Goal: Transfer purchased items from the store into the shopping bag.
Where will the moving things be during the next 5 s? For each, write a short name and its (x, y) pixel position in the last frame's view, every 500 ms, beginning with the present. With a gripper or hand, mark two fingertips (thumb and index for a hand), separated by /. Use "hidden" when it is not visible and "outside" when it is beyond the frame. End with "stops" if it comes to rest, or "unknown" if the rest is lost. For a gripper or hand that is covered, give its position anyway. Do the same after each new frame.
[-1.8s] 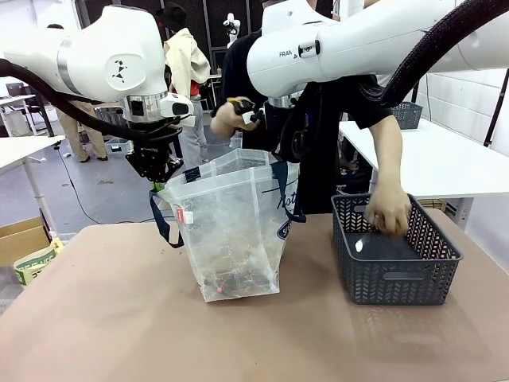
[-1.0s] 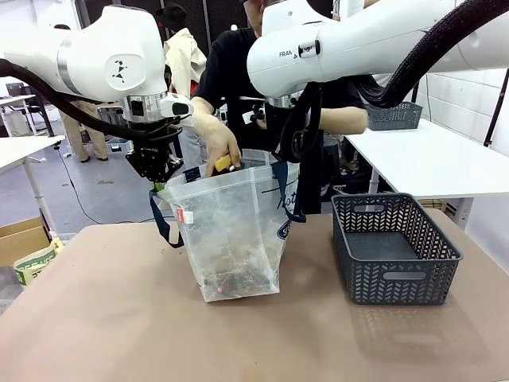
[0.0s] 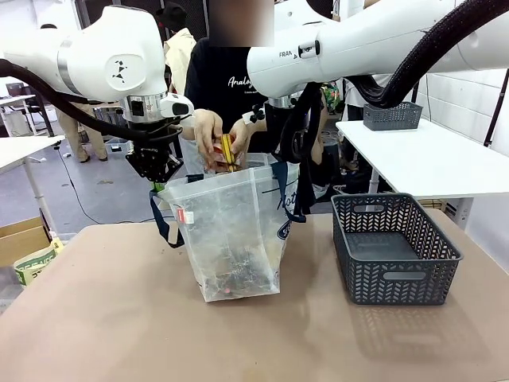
translucent shopping bag with navy handles: (231, 224) (231, 224) (231, 224) (231, 224) (231, 224) (231, 224) (231, 224) (232, 224) (237, 224) (240, 224) (242, 222)
dark gray perforated plastic basket: (394, 248) (394, 248) (394, 248) (394, 248) (394, 248) (395, 234) (398, 199) (405, 163) (417, 140) (432, 139) (448, 141)
small yellow and red package: (226, 154) (232, 241) (234, 274) (233, 272) (233, 271) (233, 271) (233, 271) (234, 272) (237, 272) (239, 272) (241, 270)
hand on the left: (219, 137)/(212, 162) (221, 140)/(215, 158) (225, 152)/(219, 166) (230, 170)/(224, 181) (236, 173)/(230, 185) (256, 170)/(252, 185) (295, 162)/(298, 185) (339, 149)/(347, 170) (383, 136)/(393, 147) (412, 133)/(424, 143) (431, 133)/(443, 143)
hand on the right: (231, 136)/(233, 154) (227, 144)/(224, 167) (264, 164)/(263, 185) (328, 192)/(334, 207) (345, 194)/(354, 209) (352, 182)/(361, 198) (361, 158)/(368, 173) (367, 136)/(373, 149) (374, 125)/(380, 135) (392, 127)/(399, 138) (410, 128)/(415, 140)
robot's left gripper: (160, 195)/(160, 195) (160, 195)/(160, 195) (160, 195)/(160, 195) (160, 195)/(160, 195) (160, 195)/(160, 195) (160, 195)/(160, 195) (160, 195)/(160, 195) (161, 195)/(161, 195) (179, 189)/(179, 189) (200, 184)/(200, 184) (194, 179)/(193, 179)
robot's right gripper: (295, 175)/(294, 175) (295, 175)/(294, 175) (295, 175)/(294, 175) (295, 175)/(294, 175) (295, 175)/(294, 175) (295, 175)/(294, 175) (295, 175)/(294, 175) (293, 175)/(293, 176) (283, 175)/(282, 176) (274, 177)/(274, 177) (276, 176)/(276, 176)

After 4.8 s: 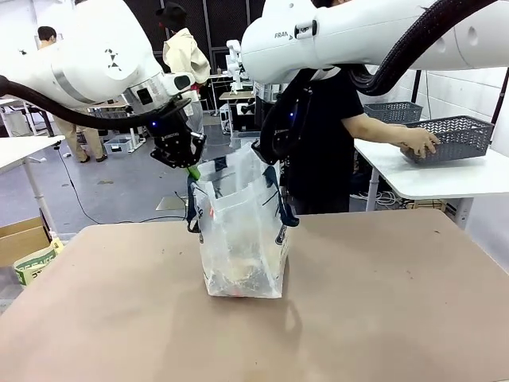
translucent shopping bag with navy handles: (242, 221) (242, 222) (243, 223) (243, 229) (244, 233) (244, 234) (245, 234) (248, 238) (254, 237) (257, 235) (245, 232)
dark gray perforated plastic basket: (392, 115) (392, 115) (392, 115) (392, 115) (392, 115) (392, 115) (392, 115) (392, 115) (392, 116) (393, 121) (416, 130)
small black and yellow item: (246, 276) (246, 277) (247, 278) (247, 278) (248, 279) (248, 279) (248, 279) (253, 279) (259, 279) (263, 276) (244, 275)
small yellow and red package: (240, 270) (241, 271) (242, 271) (243, 272) (244, 273) (245, 274) (246, 274) (251, 274) (256, 271) (259, 268) (241, 267)
hand on the left: (429, 132)/(441, 142) (433, 134)/(446, 145) (438, 135)/(451, 147) (371, 181)/(373, 191) (323, 215)/(317, 224) (328, 214)/(322, 223) (338, 213)/(332, 222) (338, 211)/(331, 219) (335, 210)/(328, 216) stops
second person's hand: outside outside outside outside outside outside outside (373, 103)/(376, 112) (377, 105)/(379, 112) (378, 111)/(382, 116) (396, 119)/(402, 123)
robot's left gripper: (197, 179)/(197, 179) (194, 181)/(194, 181) (196, 181)/(195, 181) (209, 180)/(209, 181) (222, 178)/(222, 178) (221, 179)/(220, 179) (224, 178)/(224, 178) (236, 181)/(236, 181) (244, 177)/(244, 178) (244, 179)/(244, 179) (237, 173)/(236, 173)
robot's right gripper: (275, 176)/(275, 176) (276, 176)/(276, 177) (276, 180)/(275, 180) (267, 180)/(266, 180) (258, 181)/(257, 181) (258, 181)/(258, 181) (257, 182)/(257, 182) (254, 181)/(254, 181) (254, 184)/(253, 184) (251, 182)/(250, 181) (243, 182)/(242, 182)

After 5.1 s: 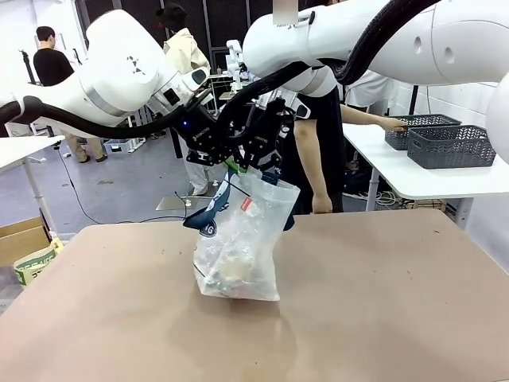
translucent shopping bag with navy handles: (243, 232) (248, 232) (246, 235) (242, 237) (240, 239) stops
small black and yellow item: (239, 275) (249, 273) (246, 274) (239, 274) (237, 276) (237, 278) stops
hand on the left: (332, 210)/(324, 216) (329, 210)/(322, 216) (329, 211)/(322, 218) (329, 212)/(322, 220) (328, 214)/(321, 223) (315, 212)/(310, 222) (291, 195)/(290, 207) (291, 192)/(291, 200) stops
robot's left gripper: (236, 171)/(235, 172) (235, 173)/(235, 173) (236, 174)/(236, 174) (236, 175)/(235, 175) (239, 175)/(234, 178) (248, 171)/(233, 182) (247, 175)/(232, 185) (251, 188)/(235, 195) (246, 183)/(230, 191) (251, 175)/(237, 185) (255, 180)/(241, 189)

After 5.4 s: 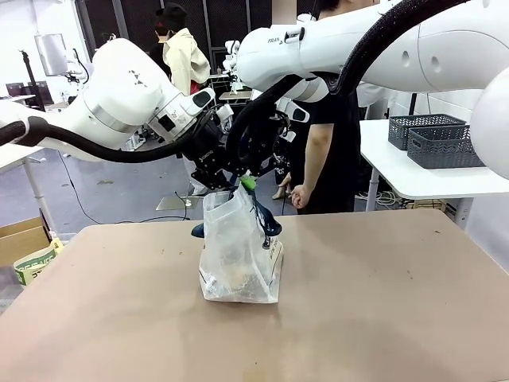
translucent shopping bag with navy handles: (239, 243) (239, 242) (239, 242) (239, 241) (239, 241) (239, 239) (240, 236) (240, 236) (240, 236) (240, 236) (238, 232)
robot's left gripper: (252, 189)/(238, 196) (244, 194)/(242, 195) (241, 194)/(240, 194) (241, 193)/(240, 194) (241, 193)/(240, 194) (241, 193)/(240, 193) (241, 193)/(240, 193) (241, 193)/(240, 193) (241, 193)/(240, 193) (241, 193)/(240, 193) (235, 190)/(234, 190)
robot's right gripper: (246, 187)/(245, 187) (246, 187)/(245, 187) (246, 188)/(245, 187) (246, 187)/(245, 187) (246, 187)/(246, 187) (257, 177)/(244, 170) (276, 172)/(251, 153) (322, 151)/(290, 135) (339, 136)/(316, 129) (339, 136)/(316, 130) (337, 133)/(321, 130)

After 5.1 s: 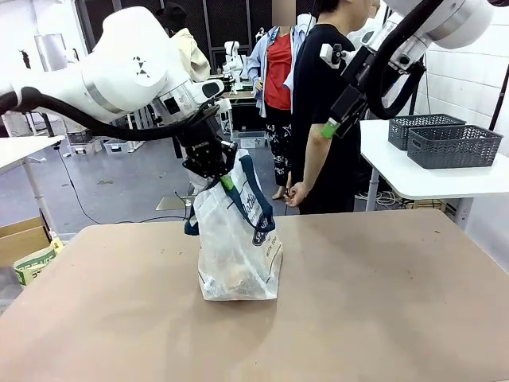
translucent shopping bag with navy handles: (237, 231) (231, 233) (231, 233) (231, 233) (221, 228) (187, 207) (154, 191) (118, 191) (90, 201) (82, 211) (82, 217)
small black and yellow item: (239, 279) (231, 283) (232, 283) (232, 283) (224, 275) (193, 254) (162, 236) (129, 236) (103, 248) (94, 258) (94, 262)
small yellow and red package: (235, 275) (225, 278) (227, 279) (226, 278) (217, 270) (186, 249) (155, 233) (121, 234) (95, 245) (87, 255) (86, 260)
robot's left gripper: (231, 189)/(230, 189) (223, 191)/(222, 191) (225, 191)/(224, 191) (224, 190)/(223, 190) (217, 179)/(216, 179) (186, 156)/(185, 156) (142, 136)/(141, 136) (105, 135)/(104, 134) (78, 155)/(77, 155) (57, 174)/(56, 173) (59, 181)/(58, 181)
robot's right gripper: (338, 134)/(324, 133) (346, 152)/(344, 154) (346, 149)/(344, 152) (346, 149)/(344, 152) (337, 147)/(341, 162) (333, 146)/(335, 163) stops

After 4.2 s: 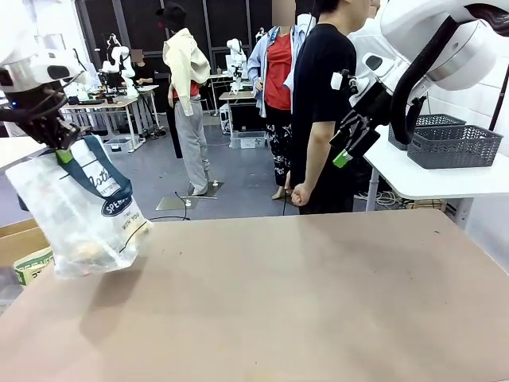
translucent shopping bag with navy handles: (81, 208) (82, 214) (82, 220) (73, 221) (70, 226) stops
small black and yellow item: (95, 255) (94, 260) (94, 264) (83, 265) (81, 271) stops
small yellow and red package: (87, 252) (87, 257) (86, 262) (75, 262) (72, 267) stops
robot's left gripper: (67, 160)/(66, 160) (57, 180)/(56, 180) (65, 180)/(64, 180) (60, 181)/(59, 180) (55, 185)/(54, 184) (57, 191)/(56, 190) (58, 191)/(56, 190) (58, 191)/(56, 190) (63, 191)/(47, 184) (64, 182)/(32, 168) (61, 170)/(25, 155)

